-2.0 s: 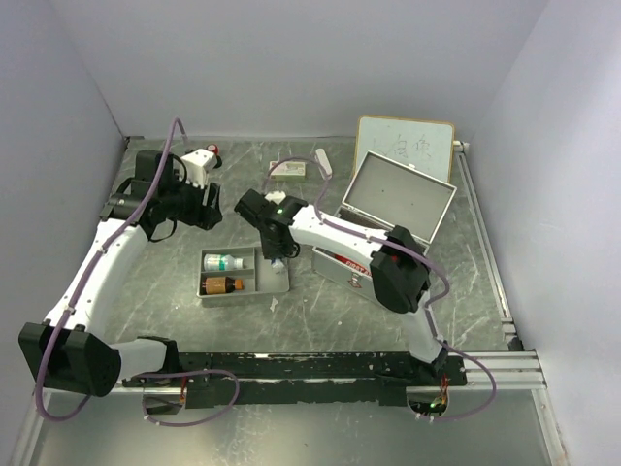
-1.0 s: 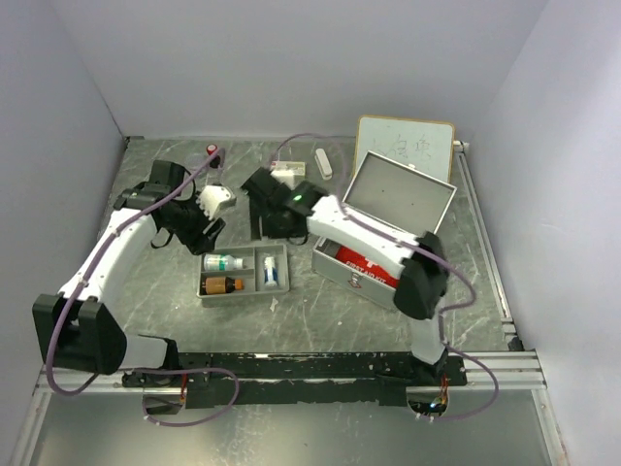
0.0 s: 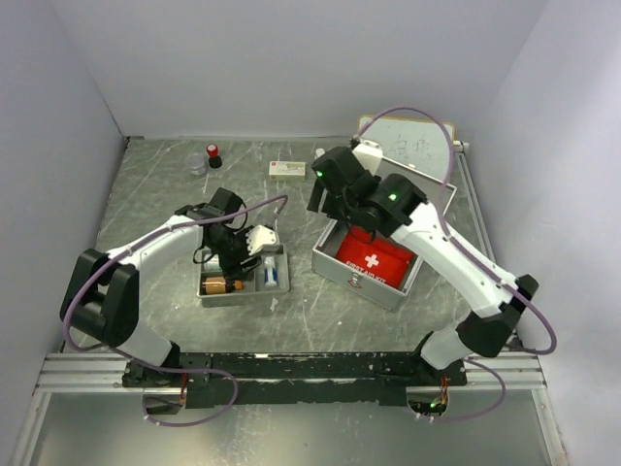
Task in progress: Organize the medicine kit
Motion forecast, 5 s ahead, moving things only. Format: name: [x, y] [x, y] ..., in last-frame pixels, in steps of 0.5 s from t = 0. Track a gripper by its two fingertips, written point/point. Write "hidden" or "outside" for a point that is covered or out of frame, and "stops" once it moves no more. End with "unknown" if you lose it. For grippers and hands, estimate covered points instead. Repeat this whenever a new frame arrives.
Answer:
grey divided tray: [244, 274] [244, 274] [243, 276] [244, 276] [240, 264] [244, 254] [243, 266] [243, 273] stops
brown bottle with orange cap: [221, 285] [221, 285] [220, 286] [222, 289] [219, 277] [230, 264] [224, 278] [220, 285] [219, 285] [219, 290] [219, 292]
white bottle with green label: [223, 262] [223, 262] [221, 262] [220, 267] [216, 255] [228, 247] [221, 258] [217, 261] [216, 263] hidden hidden
white and blue roll: [271, 271] [271, 271] [271, 274] [271, 271] [261, 248] [254, 234] [259, 256] [262, 268] stops
robot's left gripper: [243, 260]/[246, 279] [247, 260]/[249, 275] [245, 273]/[245, 277] [245, 275]/[245, 275] [239, 258]/[239, 258] [238, 244]/[238, 244] [241, 269]/[241, 269] [240, 269]/[240, 271] [234, 271]/[235, 278] [221, 277]/[222, 283] [221, 281]/[221, 281]
robot's right gripper: [317, 200]/[347, 209] [366, 194]/[404, 217] [367, 195]/[405, 218] [367, 195]/[405, 218] [364, 204]/[403, 224] [369, 206]/[407, 228] [374, 201]/[411, 225] [372, 194]/[408, 219] stops

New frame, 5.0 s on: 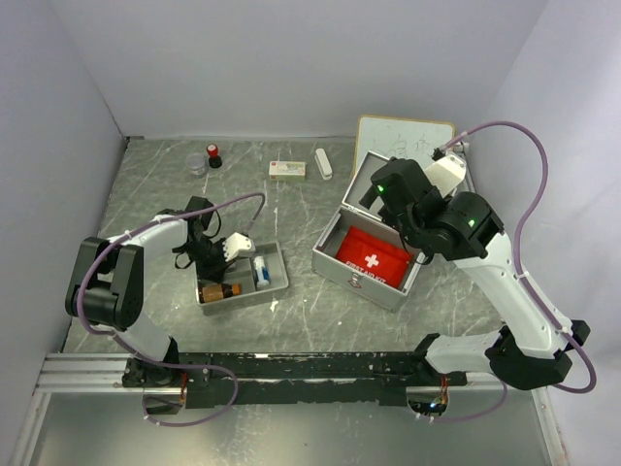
grey divided tray: [241, 277] [240, 265] [244, 240] [257, 216] [290, 207] [319, 222] [346, 238] [355, 240] [365, 242] [373, 249] [373, 254]
brown bottle with orange cap: [219, 292] [217, 278] [220, 250] [233, 226] [265, 216] [291, 229] [317, 242] [326, 241] [334, 238] [345, 245] [345, 250]
white bottle with green label: hidden [217, 251] [221, 229] hidden hidden hidden hidden hidden hidden hidden hidden
white and blue roll: [261, 272] [261, 261] [264, 237] [278, 214] [312, 209] [341, 225] [368, 244] [376, 246] [383, 247] [393, 255] [392, 261]
robot's left gripper: [221, 281]/[221, 281] [220, 271]/[220, 271] [222, 248]/[222, 248] [233, 221]/[233, 221] [272, 210]/[272, 210] [300, 221]/[300, 221] [329, 234]/[329, 234] [337, 233]/[337, 233] [346, 231]/[346, 231] [357, 232]/[357, 232] [355, 244]/[355, 244]
robot's right gripper: [372, 194]/[409, 218] [373, 194]/[409, 218] [377, 191]/[414, 215] [375, 170]/[414, 193] [378, 161]/[418, 185] [384, 156]/[422, 183] [405, 153]/[440, 183] [404, 146]/[438, 175] [403, 151]/[437, 178] [406, 151]/[439, 179] [409, 153]/[442, 181]

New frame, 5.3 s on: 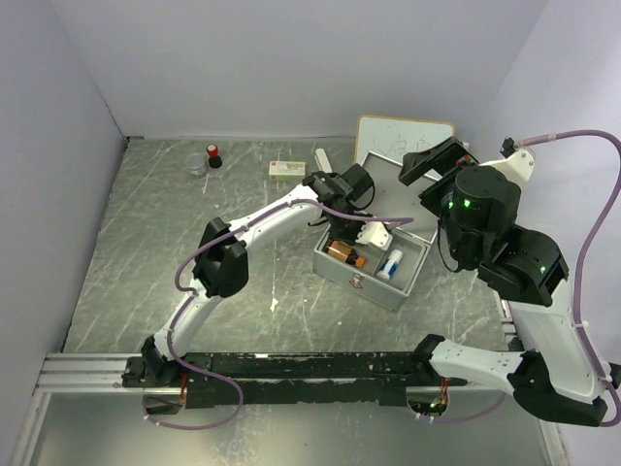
robot's left gripper: [354, 246]/[354, 246] [354, 248]/[353, 249] [358, 242]/[353, 251] [352, 250]/[351, 252] [350, 251]/[348, 255] [350, 249]/[348, 253] [353, 239]/[351, 244] [327, 196]/[328, 201] [313, 192]/[314, 197] [319, 189]/[322, 194] [320, 210]/[324, 215]
robot's right gripper: [409, 154]/[442, 182] [409, 156]/[442, 184] [408, 155]/[441, 183] [407, 155]/[440, 183] [403, 157]/[437, 184] [401, 158]/[435, 184] [396, 168]/[430, 195] [406, 175]/[439, 207] [414, 187]/[444, 220] [424, 219]/[447, 250] [421, 240]/[442, 269]

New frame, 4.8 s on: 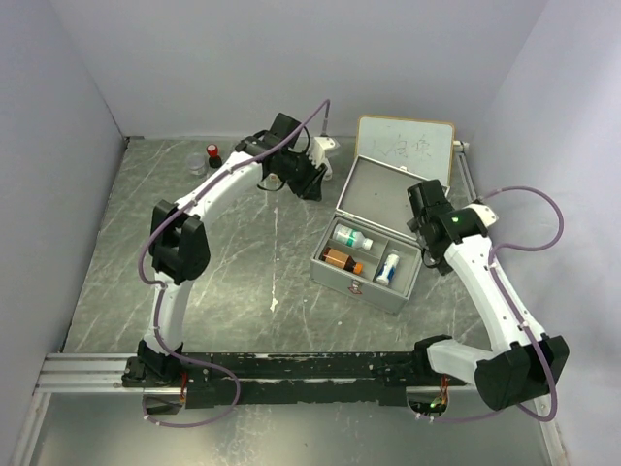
grey divided tray: [370, 258] [370, 258] [370, 258] [370, 258] [370, 257] [370, 257] [369, 256] [366, 255] [358, 253] [336, 243] [321, 243]
brown bottle with orange cap: [342, 260] [342, 260] [342, 260] [342, 259] [342, 258] [342, 258] [341, 257] [340, 254] [334, 253] [313, 251] [297, 249]
white bottle with green label: [352, 238] [352, 238] [352, 238] [353, 237] [354, 236] [354, 236] [354, 235] [354, 234] [344, 232] [316, 228] [301, 227]
white and blue roll: [388, 269] [388, 269] [388, 269] [388, 269] [388, 269] [388, 269] [388, 269] [386, 268] [379, 265] [358, 248] [341, 250]
silver metal case with hinged lid: [378, 236] [378, 236] [378, 236] [378, 236] [379, 236] [379, 236] [380, 236] [379, 234] [368, 231] [339, 219] [323, 221]
robot's left gripper: [319, 195]/[323, 200] [324, 219]/[328, 224] [324, 217]/[328, 221] [324, 211]/[327, 216] [324, 213]/[328, 219] [328, 220]/[332, 226] [329, 221]/[333, 227] [334, 222]/[334, 222] [322, 223]/[322, 223] [292, 223]/[292, 223] [274, 221]/[274, 221]
robot's right gripper: [424, 232]/[445, 262] [424, 253]/[442, 280] [413, 263]/[430, 281] [416, 266]/[421, 271] [416, 266]/[421, 271] [416, 266]/[421, 271] [416, 266]/[420, 271] [415, 267]/[420, 272] [406, 260]/[411, 264] [383, 237]/[388, 240] [364, 231]/[370, 234]

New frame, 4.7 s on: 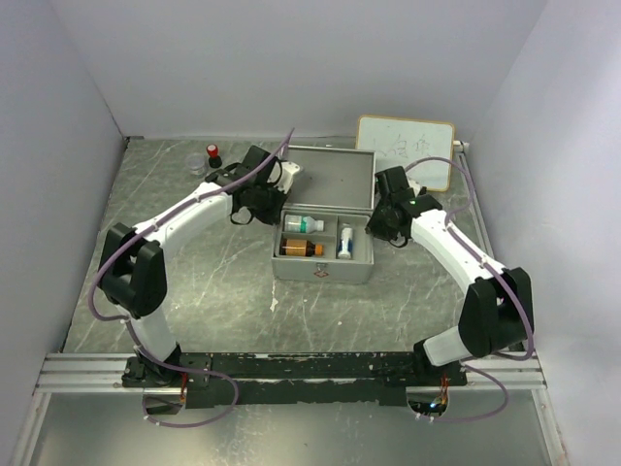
grey divided tray: [325, 240] [316, 247] [316, 249] [316, 250] [315, 252] [315, 252] [315, 252] [314, 255] [313, 256] [313, 256] hidden
brown bottle with orange cap: [302, 248] [292, 250] [291, 254] [290, 257] [288, 260] [288, 260] [288, 260] [288, 263] [288, 266] [288, 266] hidden
white bottle with green label: [304, 224] [298, 230] [298, 231] [297, 233] [297, 234] [296, 235] [296, 235] [295, 239] [294, 241] [295, 239] hidden
white and blue roll: [345, 243] [337, 256] [336, 258] [336, 259] [336, 260] [336, 260] [336, 260] [336, 262] [336, 264] [336, 264] hidden
silver metal case with hinged lid: [326, 216] [320, 225] [320, 226] [320, 227] [319, 228] [319, 228] [319, 228] [318, 231] [316, 239] [314, 251] [314, 254]
robot's left gripper: [278, 221]/[278, 221] [271, 224]/[273, 225] [269, 209]/[281, 220] [232, 156]/[250, 164] [247, 161]/[262, 164] [261, 165]/[274, 167] [279, 169]/[290, 173] [282, 171]/[290, 174] [283, 157]/[288, 164] [277, 206]/[280, 212] [269, 223]/[273, 230]
robot's right gripper: [370, 231]/[374, 233] [355, 217]/[385, 232] [355, 186]/[387, 202] [391, 180]/[421, 200] [398, 184]/[425, 204] [383, 190]/[408, 208] [374, 187]/[397, 202] [370, 184]/[392, 197] [373, 178]/[396, 190] [378, 204]/[403, 216] [382, 224]/[410, 237]

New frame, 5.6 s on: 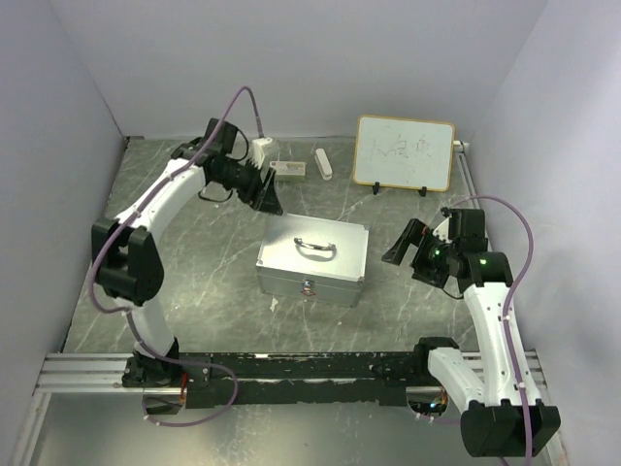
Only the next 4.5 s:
silver metal case with hinged lid: [313, 259] [313, 259] [311, 258] [300, 256] [295, 258] [294, 258] [294, 258] [294, 258] [294, 254] [294, 247]
robot's left gripper: [272, 202]/[282, 212] [275, 185]/[287, 196] [276, 191]/[288, 201] [271, 201]/[284, 211] [269, 205]/[281, 215] [266, 204]/[279, 213] [268, 198]/[282, 206] [267, 198]/[282, 206] [260, 206]/[275, 213] [254, 204]/[269, 212]
robot's right gripper: [384, 257]/[412, 274] [382, 283]/[411, 301] [364, 297]/[394, 310] [349, 283]/[380, 292] [348, 268]/[380, 278] [354, 267]/[386, 275] [351, 279]/[383, 285] [334, 294]/[366, 295] [337, 285]/[370, 288] [341, 259]/[374, 264]

